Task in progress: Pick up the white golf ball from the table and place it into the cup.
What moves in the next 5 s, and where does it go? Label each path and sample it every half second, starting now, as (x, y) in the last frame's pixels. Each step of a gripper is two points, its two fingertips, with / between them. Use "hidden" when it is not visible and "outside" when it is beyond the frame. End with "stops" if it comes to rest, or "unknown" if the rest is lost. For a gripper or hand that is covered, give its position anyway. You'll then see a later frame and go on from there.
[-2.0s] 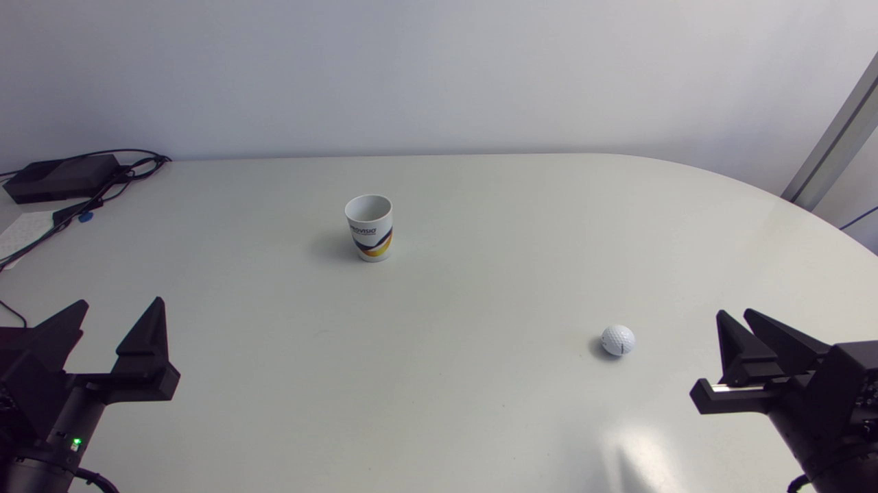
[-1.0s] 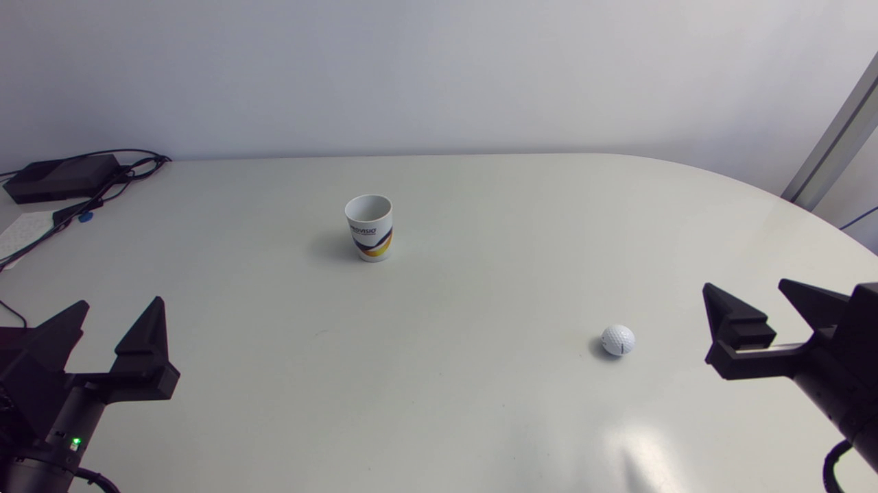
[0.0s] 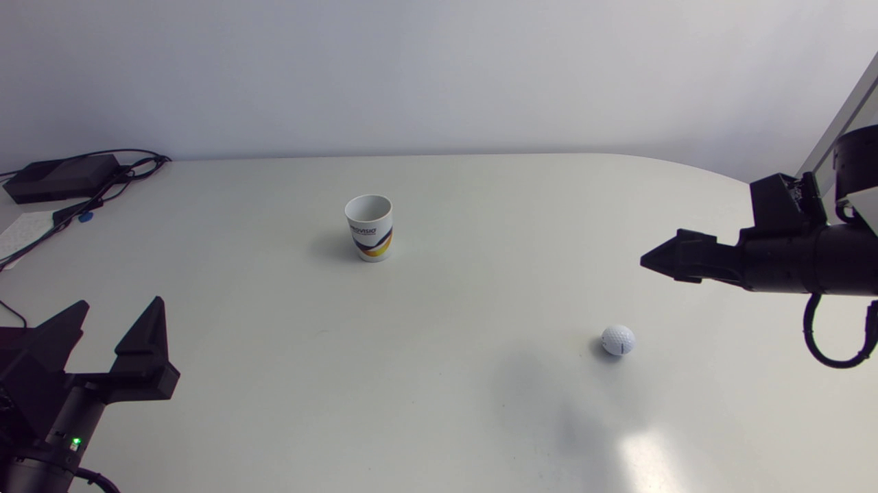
white golf ball: (617, 341) (617, 341) (617, 341) (617, 341) hidden hidden hidden hidden hidden (616, 311) (607, 280)
robot's left gripper: (90, 306)/(171, 304) (90, 306)/(171, 304) (90, 306)/(171, 304) (95, 305)/(176, 305) (100, 306)/(180, 306) (101, 306)/(180, 306) (101, 306)/(180, 306) (101, 306)/(180, 306) (114, 309)/(191, 313) (140, 290)/(196, 317) (248, 289)/(278, 343)
robot's right gripper: (635, 265)/(685, 272) (642, 268)/(685, 279) (633, 301)/(680, 287) (613, 342)/(656, 320) (602, 359)/(643, 336) (594, 364)/(633, 341) (594, 362)/(631, 341) (600, 351)/(623, 337) (607, 349)/(628, 337) (603, 323)/(624, 309) (591, 291)/(611, 280)

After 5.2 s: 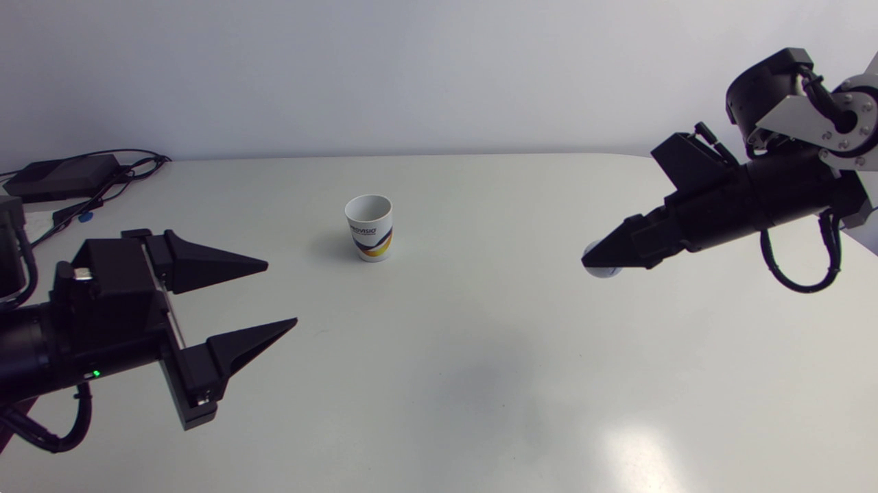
white golf ball: (601, 259) (540, 259) (492, 270) (473, 273) (461, 274) (449, 279) (447, 279) (446, 278) (436, 275) (399, 250) (383, 198)
robot's left gripper: (272, 270)/(301, 332) (336, 275)/(358, 340) (395, 254)/(417, 316) (420, 264)/(441, 322) (432, 252)/(454, 309) (439, 256)/(462, 313) (445, 262)/(466, 316) (451, 274)/(463, 303) (453, 274)/(464, 303) (394, 240)/(408, 263) (383, 194)/(401, 210)
robot's right gripper: (580, 268)/(598, 260) (524, 266)/(541, 261) (463, 277)/(482, 271) (450, 285)/(468, 278) (443, 282)/(461, 276) (429, 289)/(448, 281) (425, 291)/(445, 284) (423, 292)/(442, 284) (424, 287)/(454, 276) (485, 246)/(521, 240) (509, 274)/(545, 265)

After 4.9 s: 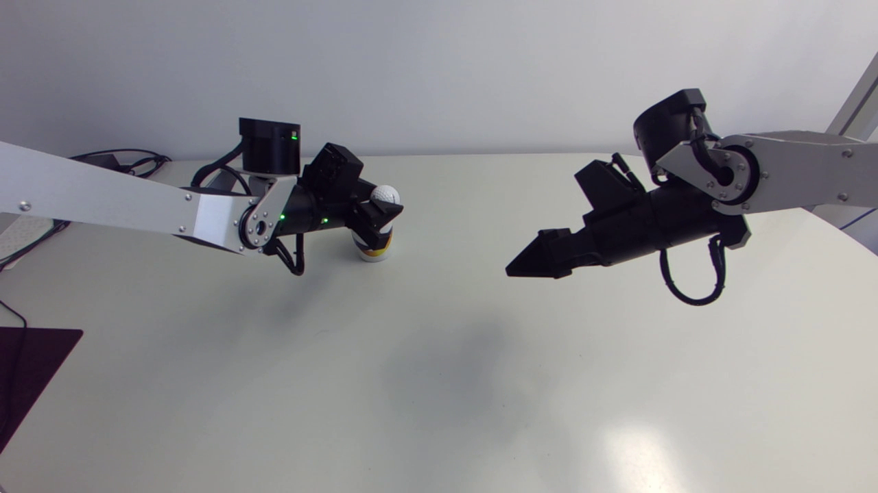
white golf ball: (386, 200) (372, 191) (362, 193) (366, 201) (375, 207) hidden hidden hidden hidden hidden hidden
robot's left gripper: (385, 196)/(403, 212) (367, 184)/(385, 197) (356, 190)/(374, 202) (362, 199)/(380, 211) (361, 200)/(387, 217) (351, 183)/(389, 205) (284, 114)/(338, 138) (152, 124)/(230, 143) (68, 185)/(163, 200) (8, 262)/(109, 262) outside/(94, 256)
robot's right gripper: (503, 277)/(539, 269) (516, 282)/(551, 273) (517, 285)/(552, 276) (518, 285)/(553, 275) (520, 288)/(554, 277) (523, 291)/(559, 278) (553, 263)/(599, 245) (617, 251)/(679, 232) (685, 257)/(766, 241) (721, 301)/(813, 293) (712, 319)/(804, 307)

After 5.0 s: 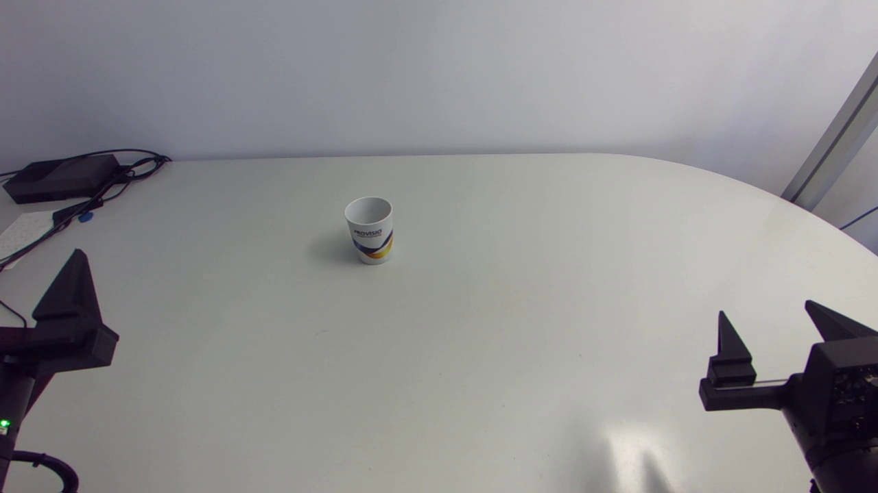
robot's left gripper: outside/(94, 256) (16, 275)/(109, 262) (57, 287)/(145, 281) (137, 295)/(216, 316) (142, 300)/(220, 322) (142, 300)/(220, 322) (142, 300)/(220, 322) (101, 303)/(184, 314) stops
robot's right gripper: (712, 319)/(804, 307) (705, 316)/(797, 303) (692, 317)/(782, 298) (683, 319)/(772, 296) (680, 326)/(766, 302) (680, 326)/(766, 302) (680, 326)/(766, 302) (691, 324)/(779, 303) stops

